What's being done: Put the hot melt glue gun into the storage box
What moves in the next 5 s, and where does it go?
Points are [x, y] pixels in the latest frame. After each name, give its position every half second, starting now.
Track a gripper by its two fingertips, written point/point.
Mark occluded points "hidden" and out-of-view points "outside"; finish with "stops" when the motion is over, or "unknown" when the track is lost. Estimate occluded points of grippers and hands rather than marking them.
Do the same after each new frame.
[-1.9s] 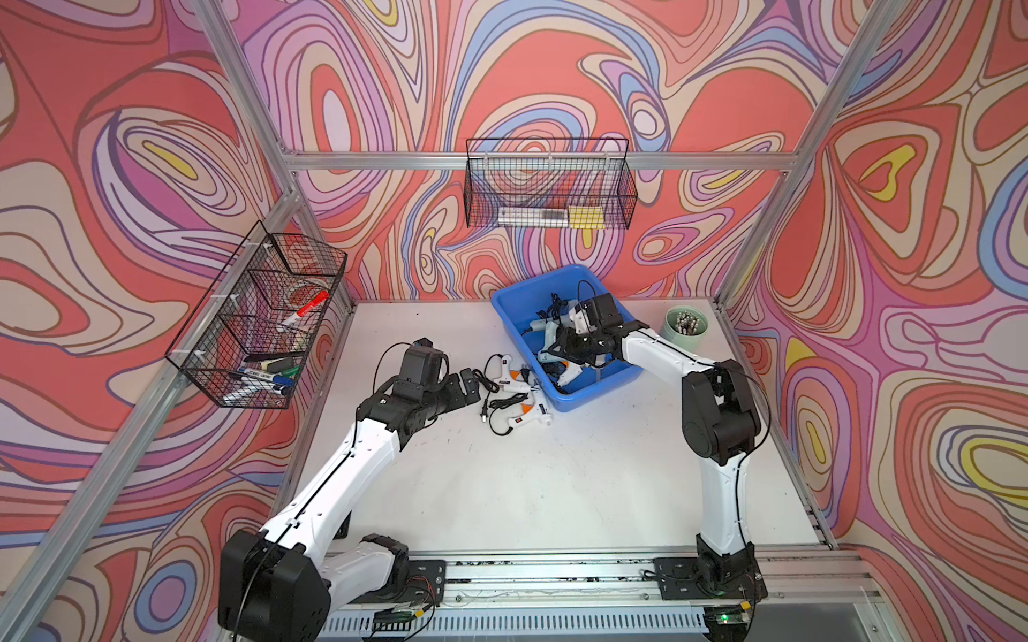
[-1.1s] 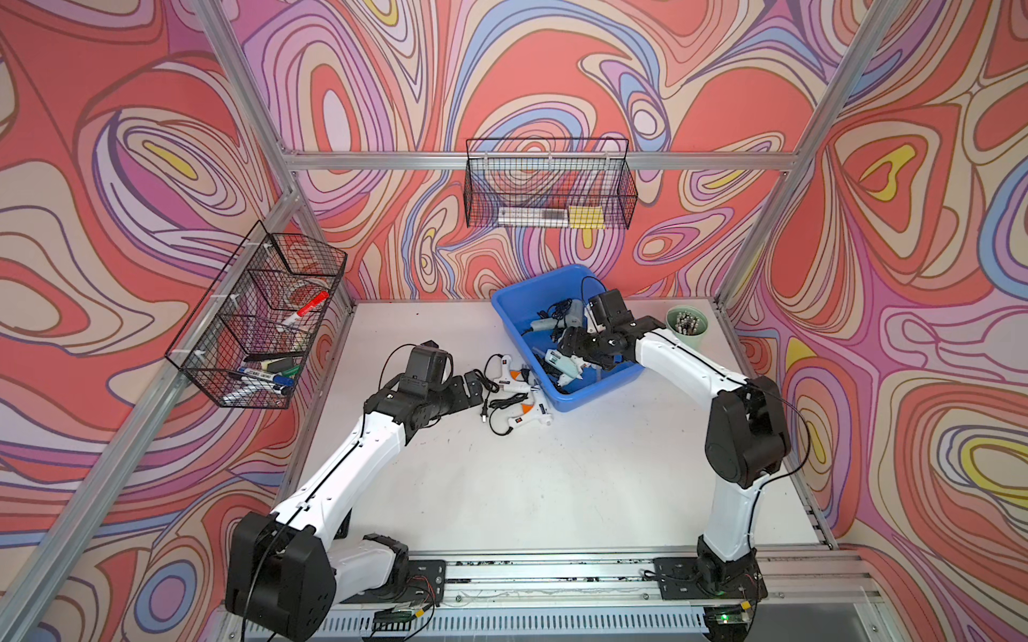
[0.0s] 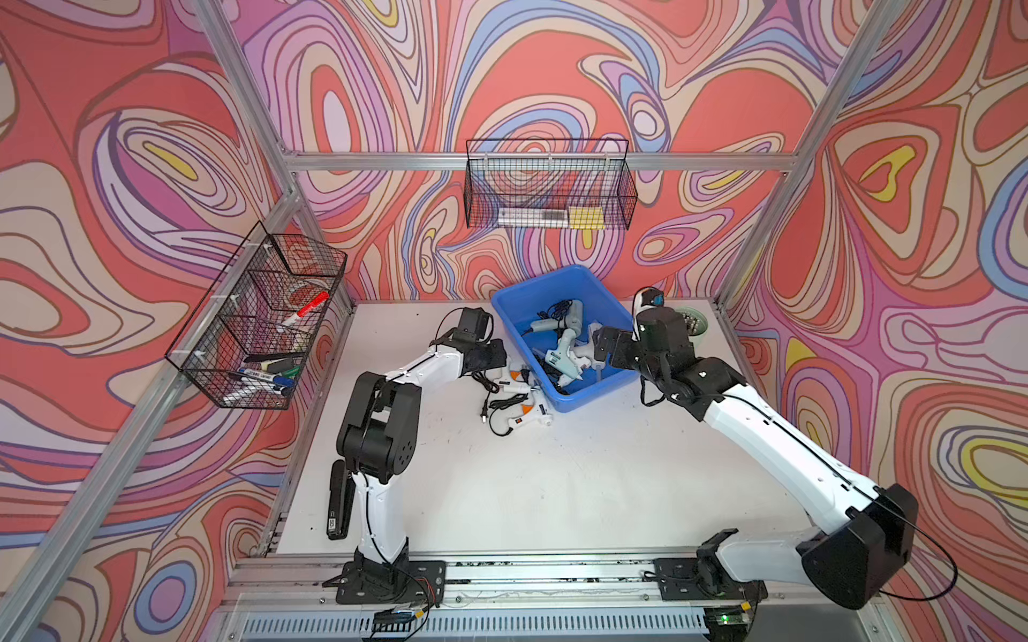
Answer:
white glue gun with orange trigger: [514, 379] [514, 379] [512, 379] [505, 383] [501, 382] [501, 369] [501, 361] [501, 360] [501, 358] [503, 329] [585, 273]
robot's left gripper: [491, 358]/[507, 355] [495, 366]/[513, 362] [499, 367]/[514, 364] [498, 366]/[504, 365] [488, 359]/[496, 357] [490, 347]/[498, 345] [491, 342]/[499, 340] [491, 342]/[499, 339] [489, 341]/[497, 338] [464, 325]/[501, 315] [438, 319]/[479, 309]
robot's right gripper: [596, 335]/[637, 342] [599, 332]/[640, 340] [597, 332]/[638, 339] [595, 332]/[635, 340] [550, 361]/[585, 363] [520, 371]/[542, 376] [504, 370]/[519, 375] [497, 363]/[506, 366] [497, 365]/[502, 366] [510, 340]/[516, 340] [585, 290]/[593, 291]

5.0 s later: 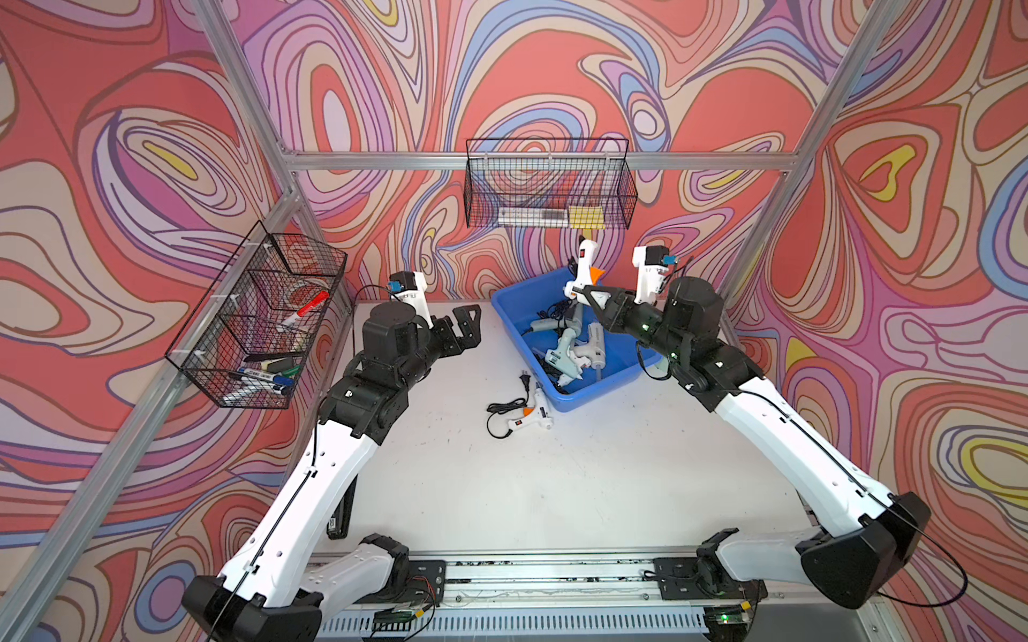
white glue gun with orange trigger: [585, 273] [576, 284] [551, 284] [541, 303] [541, 313] [540, 324] stops
robot's left gripper: [438, 319]/[479, 309] [445, 365]/[484, 354] [450, 403]/[487, 392] [453, 412]/[490, 400] [459, 414]/[494, 403] [462, 416]/[498, 406] [488, 426]/[514, 429] [510, 410]/[527, 417] [514, 419]/[527, 428] [518, 421]/[525, 426] [508, 424]/[515, 428]
robot's right gripper: [585, 290]/[593, 291] [577, 300]/[584, 303] [551, 292]/[557, 295] [541, 310]/[546, 314] [543, 318]/[552, 325] [544, 320]/[556, 328] [560, 294]/[584, 304] [583, 330]/[616, 341] [596, 330]/[632, 343] [597, 330]/[633, 343] [571, 343]/[608, 350]

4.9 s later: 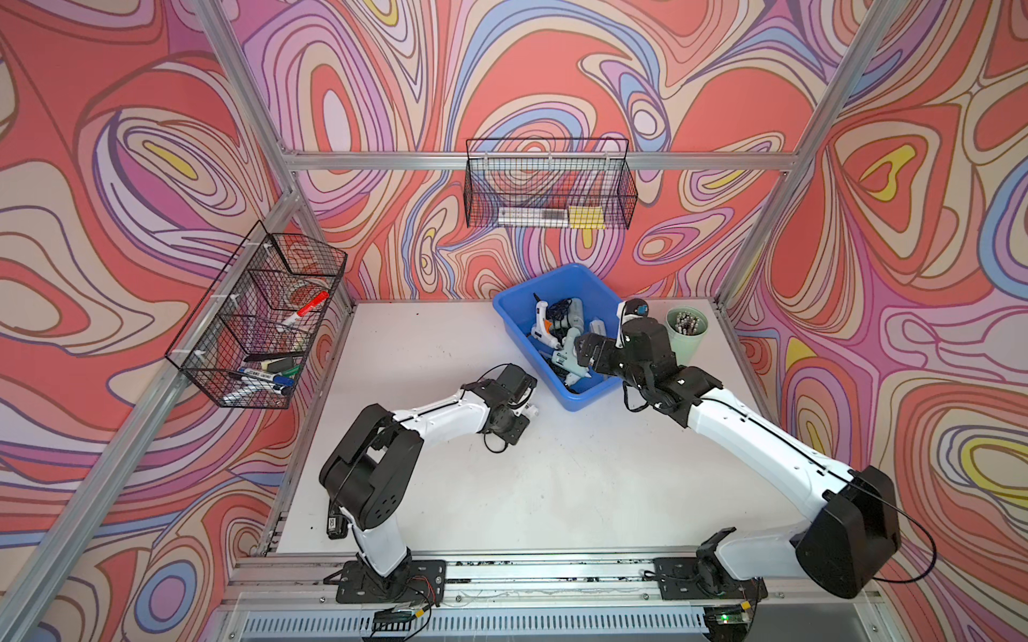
small white glue gun with orange trigger: [522, 409] [520, 379] [517, 369] [522, 357] [565, 307] [628, 262] [644, 238] [625, 273] [601, 313] [599, 336] [598, 341]
robot's left gripper: [510, 426]/[515, 430] [511, 397]/[518, 401] [517, 391]/[524, 395] [505, 381]/[533, 397] [476, 354]/[519, 370] [471, 359]/[514, 372] [469, 360]/[512, 372] stops
robot's right gripper: [578, 341]/[615, 349] [541, 364]/[566, 370] [517, 372]/[531, 377] [515, 366]/[522, 368] [562, 296]/[569, 299] [624, 256]/[631, 261] [639, 234]/[647, 239] [623, 268]/[631, 273] [599, 308]/[606, 313] [592, 328]/[599, 332] [593, 331]/[605, 336]

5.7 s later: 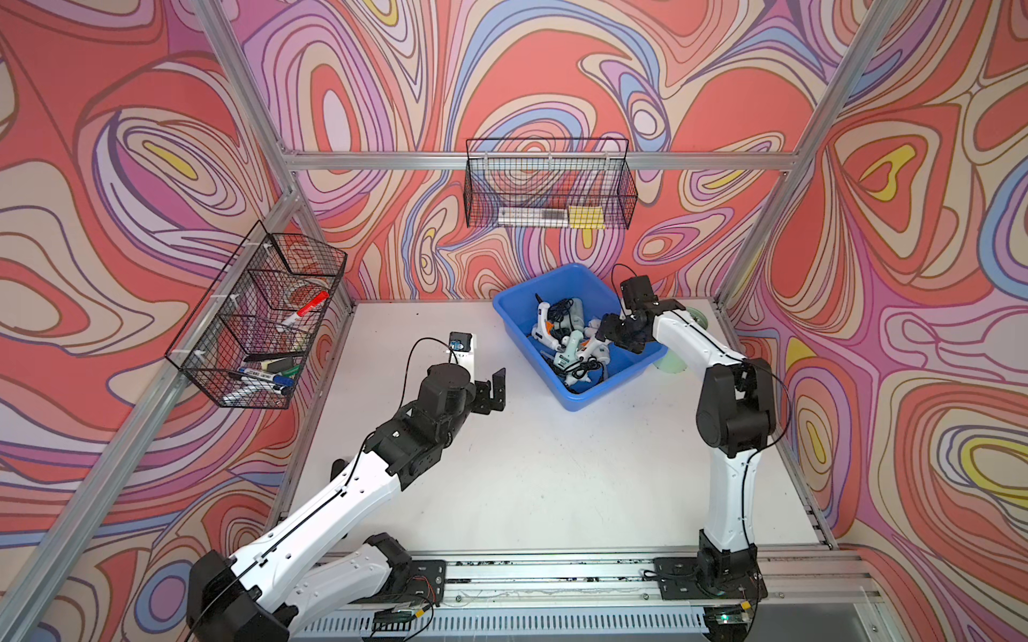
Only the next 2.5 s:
robot's left gripper: [460, 365]/[504, 371] [411, 374]/[457, 372] [379, 399]/[423, 393] [378, 403]/[419, 398] [396, 387]/[434, 386] [396, 385]/[434, 384]
robot's right gripper: [598, 336]/[623, 345] [628, 325]/[667, 337] [659, 388]/[701, 398] [647, 383]/[688, 387] [643, 373]/[683, 374] [654, 366]/[693, 372]

